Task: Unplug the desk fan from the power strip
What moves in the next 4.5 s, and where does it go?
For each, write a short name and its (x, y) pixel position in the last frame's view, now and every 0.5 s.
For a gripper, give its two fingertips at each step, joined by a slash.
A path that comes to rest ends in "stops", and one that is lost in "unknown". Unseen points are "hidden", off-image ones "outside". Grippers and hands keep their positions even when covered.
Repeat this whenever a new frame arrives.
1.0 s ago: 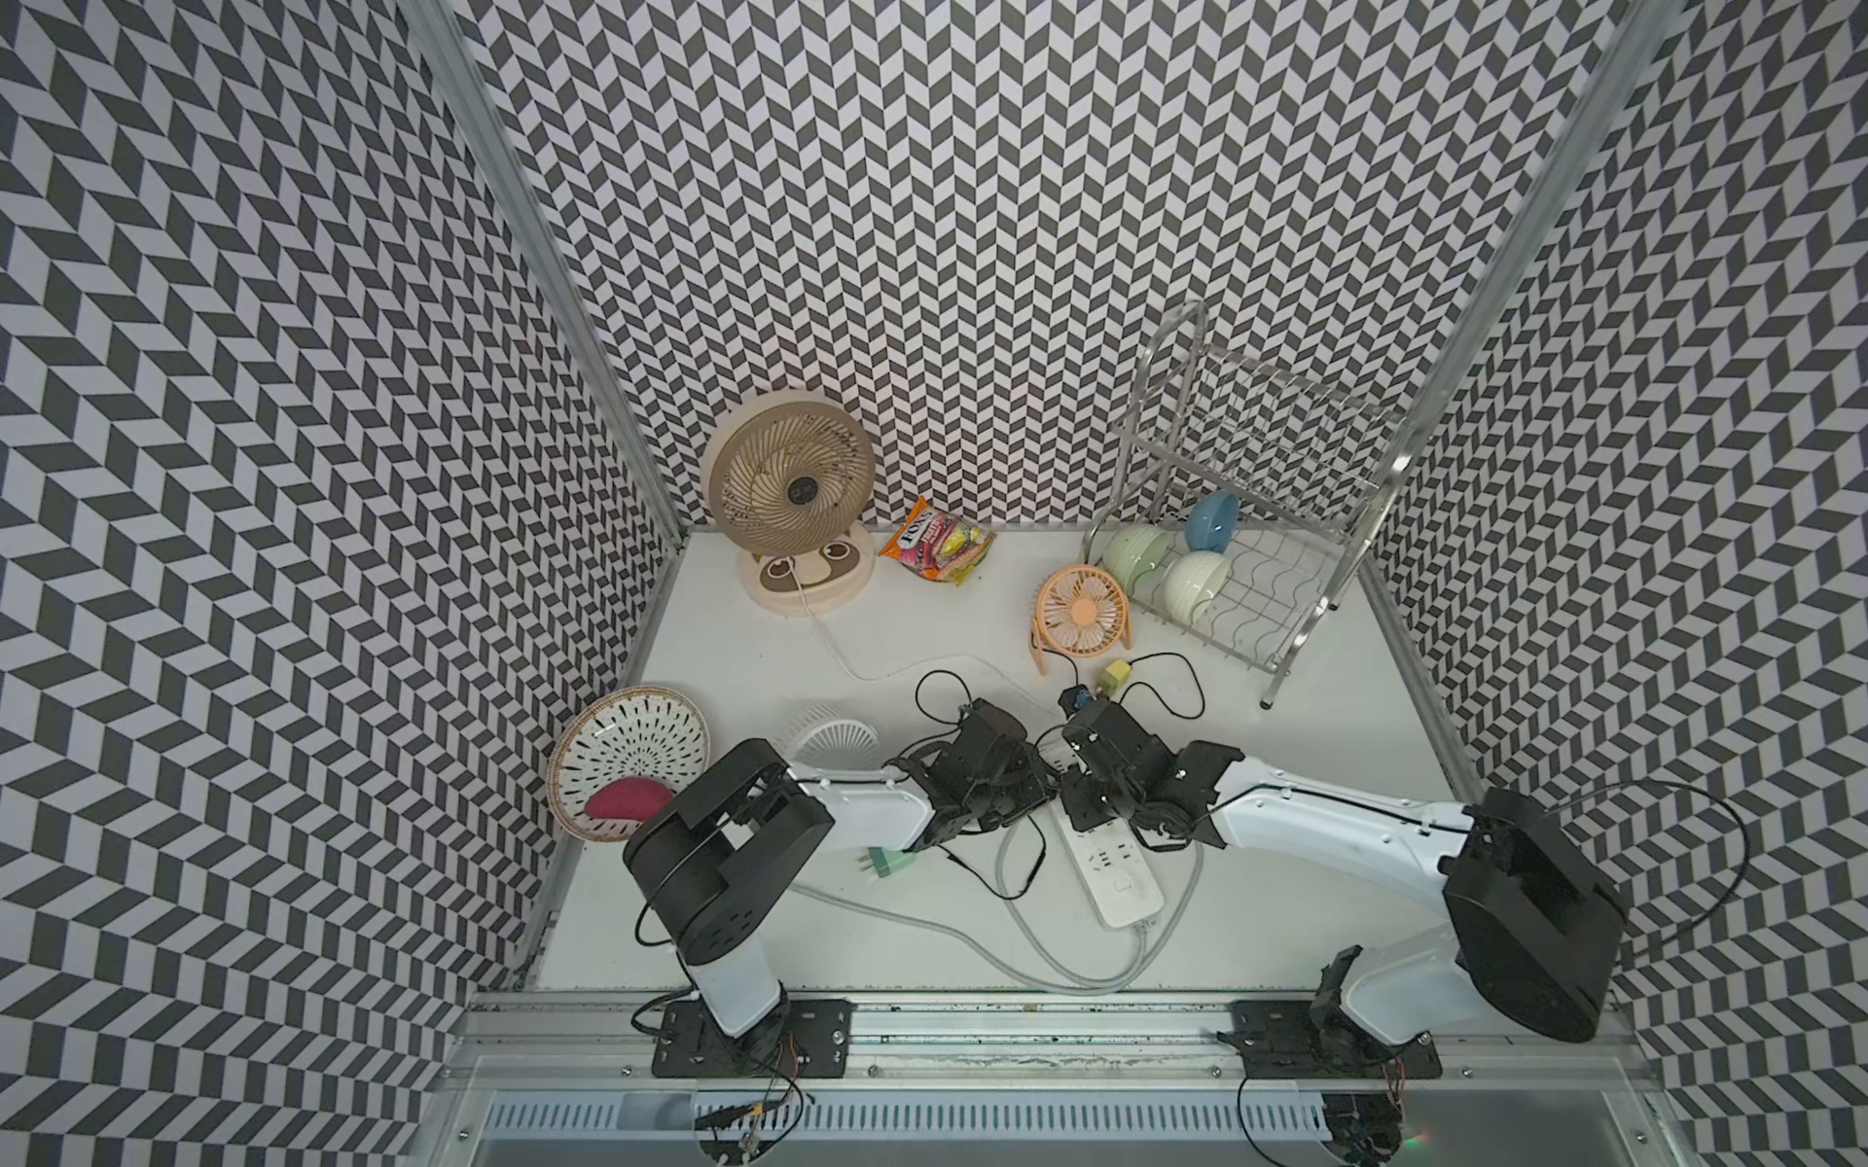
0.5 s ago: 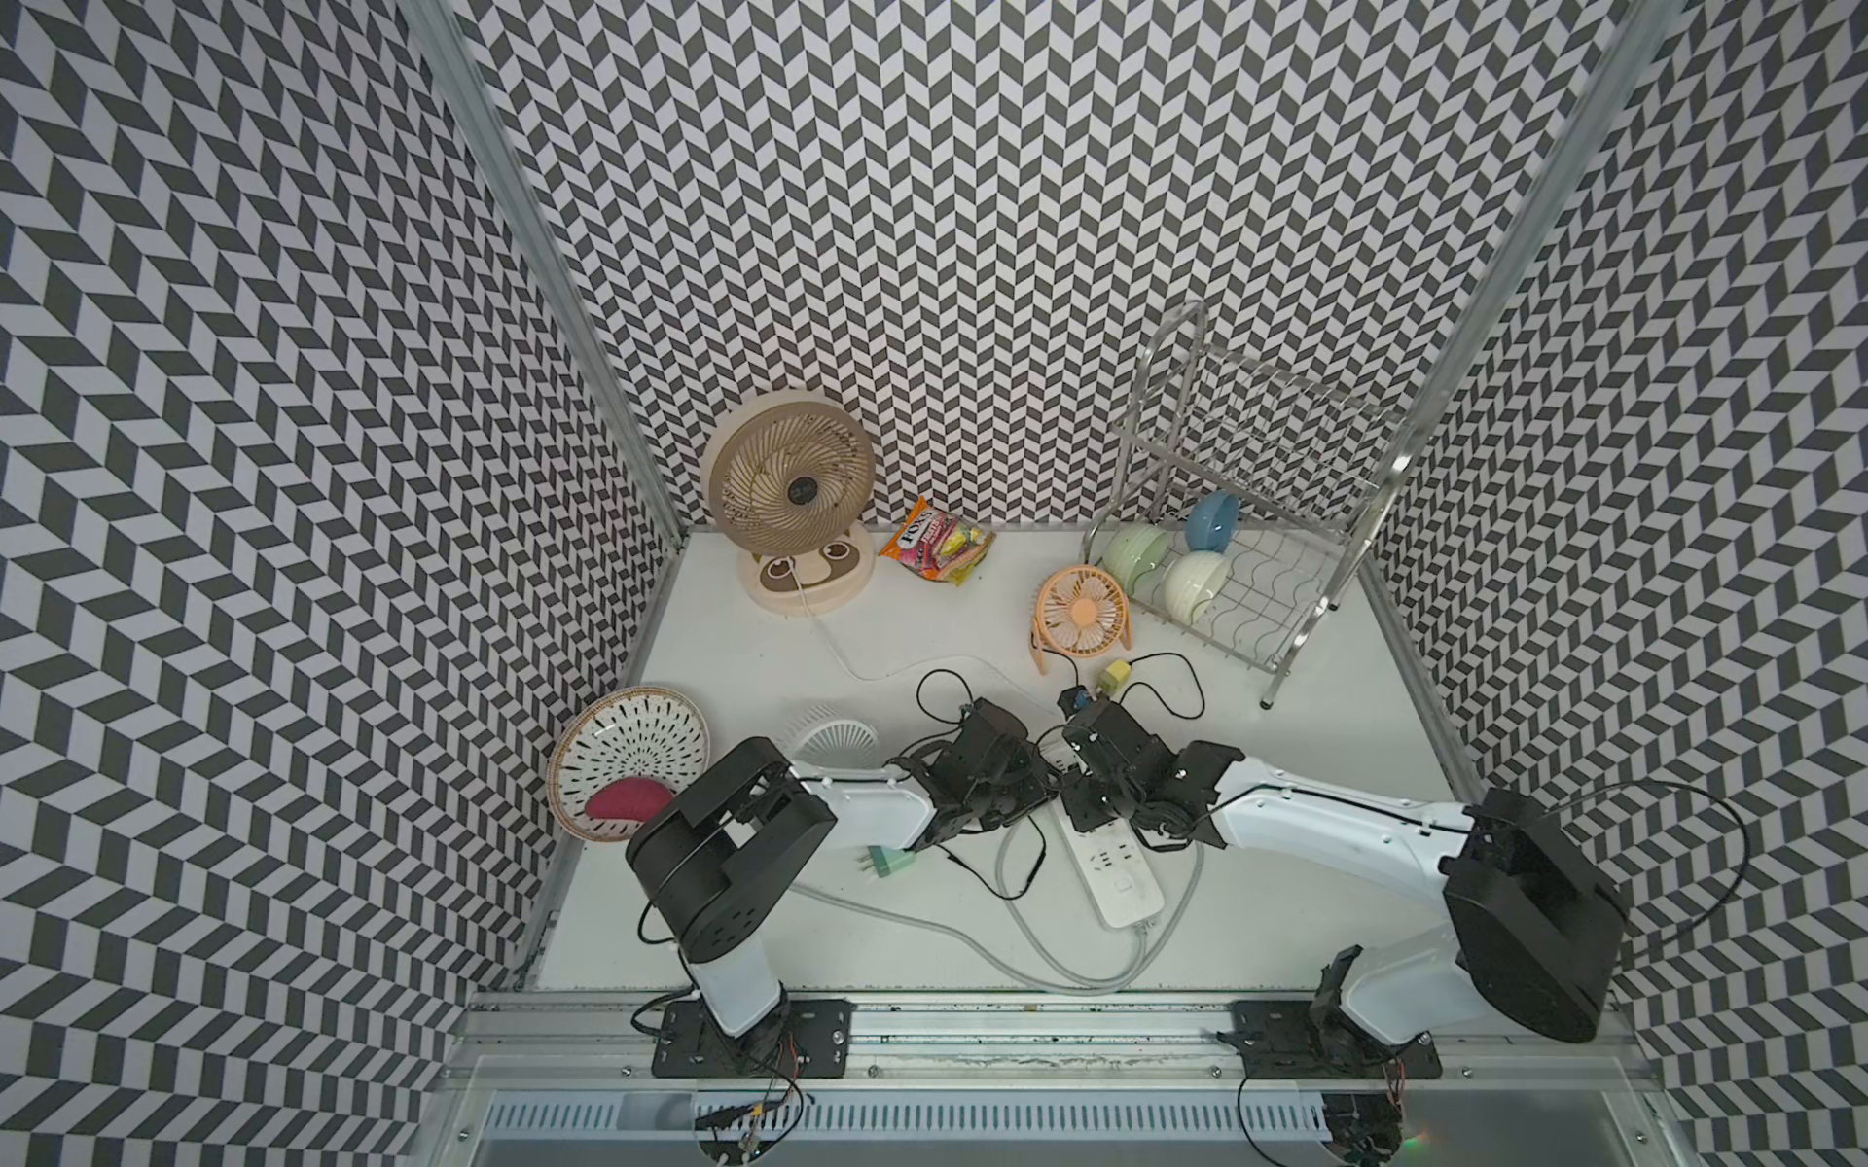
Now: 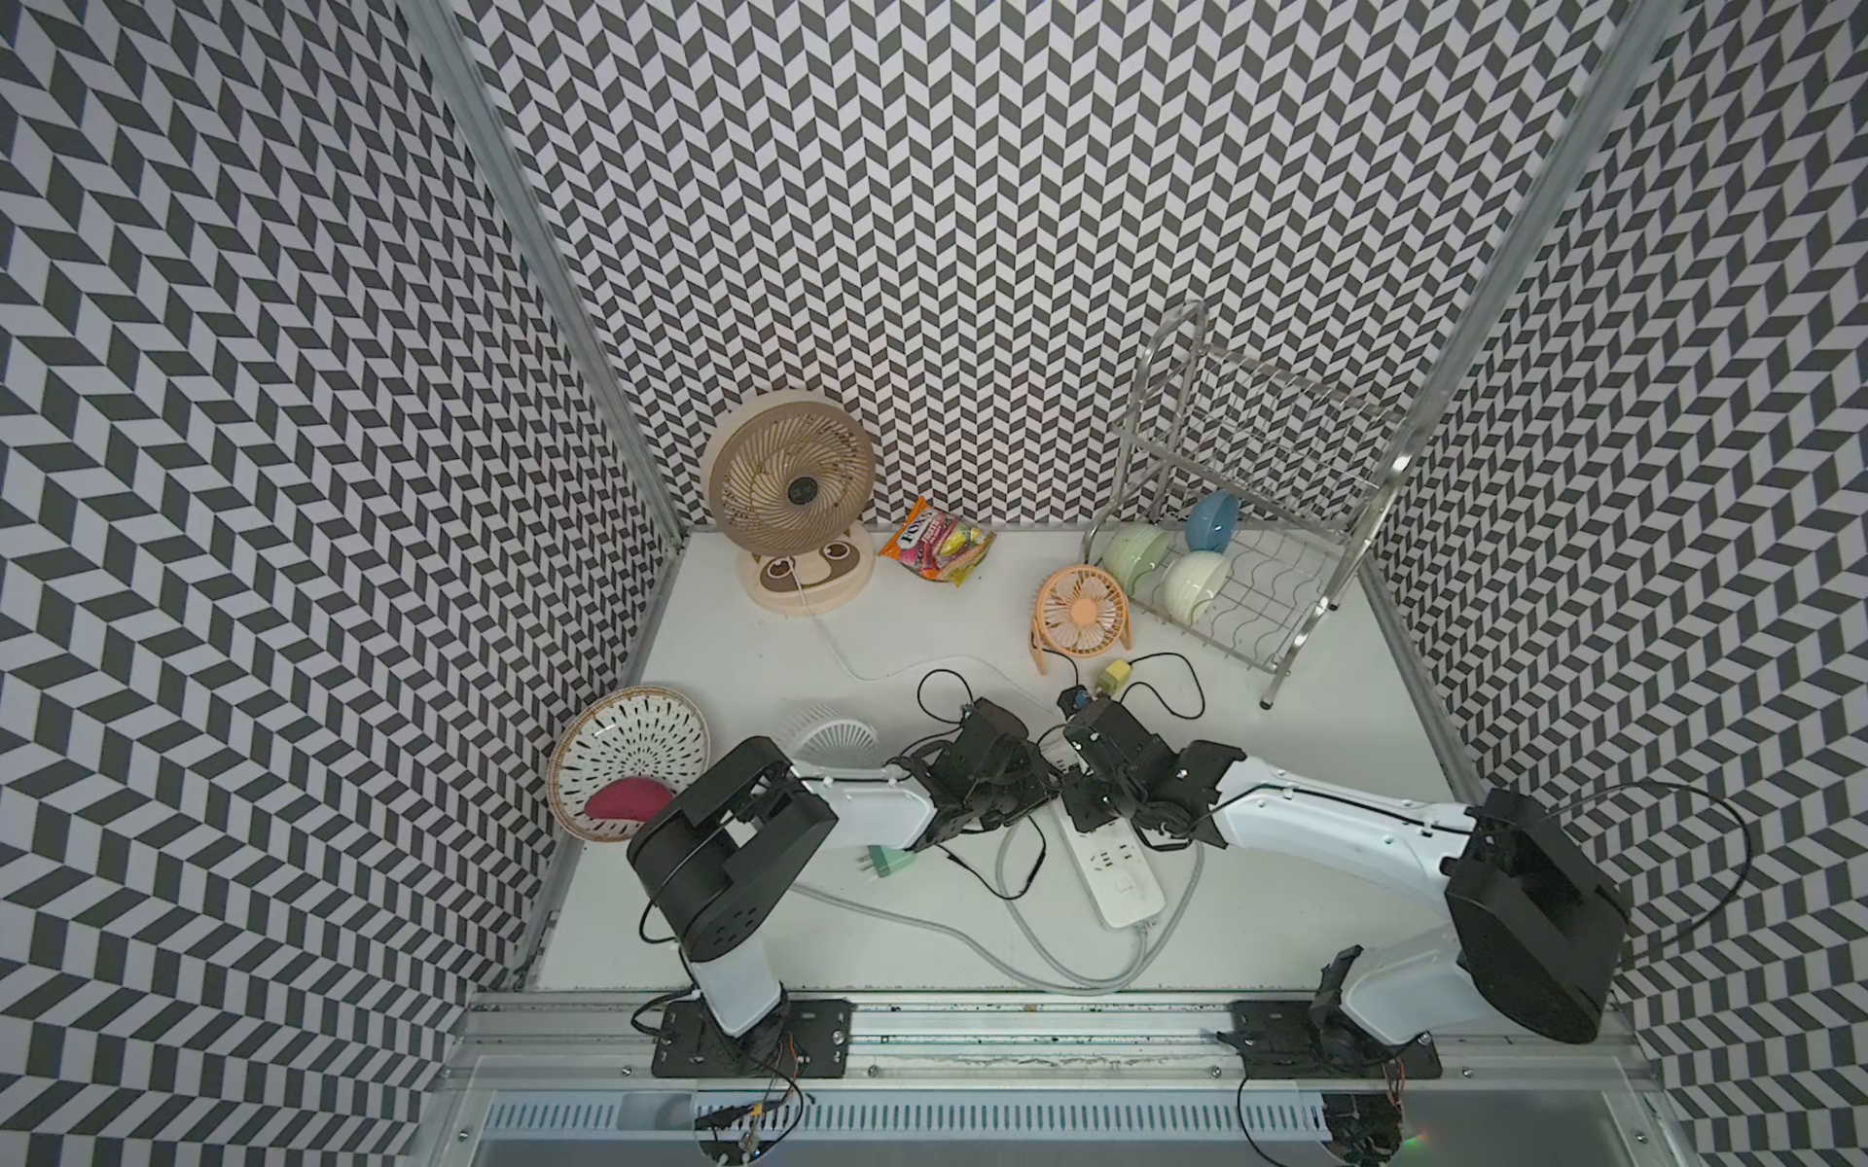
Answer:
white fan plug: (1071, 794) (1065, 779) (1065, 729) (978, 693) (932, 668) stops
robot's left gripper: (1037, 794)/(1059, 781) (1036, 793)/(1058, 780) (1031, 789)/(1064, 772) (971, 659)/(1025, 648) (720, 664)/(782, 613) (685, 707)/(748, 658) (679, 687)/(750, 649) (679, 675)/(753, 644) (698, 681)/(773, 658) (726, 681)/(800, 664)
robot's right gripper: (1066, 787)/(1073, 784) (1061, 770)/(1067, 768) (1061, 702)/(1068, 701) (969, 619)/(975, 617) (898, 682)/(931, 669) (1097, 621)/(1171, 609) (1248, 661)/(1324, 682) (1279, 647)/(1359, 666) (1262, 678)/(1338, 691) (1256, 669)/(1332, 681)

